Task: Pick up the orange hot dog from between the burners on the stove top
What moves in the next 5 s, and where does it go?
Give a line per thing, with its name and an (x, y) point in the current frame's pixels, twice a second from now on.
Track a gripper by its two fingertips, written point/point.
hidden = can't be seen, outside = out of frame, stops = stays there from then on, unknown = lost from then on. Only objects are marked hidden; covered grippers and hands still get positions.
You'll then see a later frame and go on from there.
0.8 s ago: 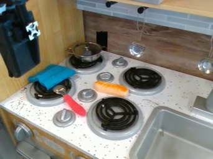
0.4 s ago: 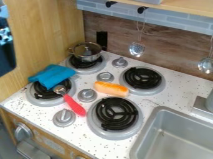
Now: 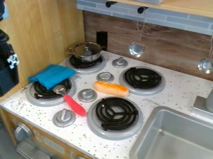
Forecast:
black robot gripper: outside outside (103, 105)/(130, 102) (119, 88)/(141, 81) (106, 80)/(124, 72) (104, 81)/(120, 72) (103, 83)/(116, 73) (101, 89)/(113, 79) (100, 92)/(111, 83) (100, 94)/(108, 85) (100, 94)/(107, 86)

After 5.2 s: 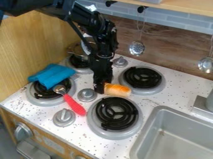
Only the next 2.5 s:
orange hot dog: (114, 90) (105, 90) (96, 91) (93, 98) (96, 111) (97, 121)
black robot gripper: (101, 94)/(108, 86) (91, 92)/(101, 86) (81, 91)/(95, 85) (80, 96)/(96, 93) (85, 104)/(104, 106) (88, 111)/(109, 116)

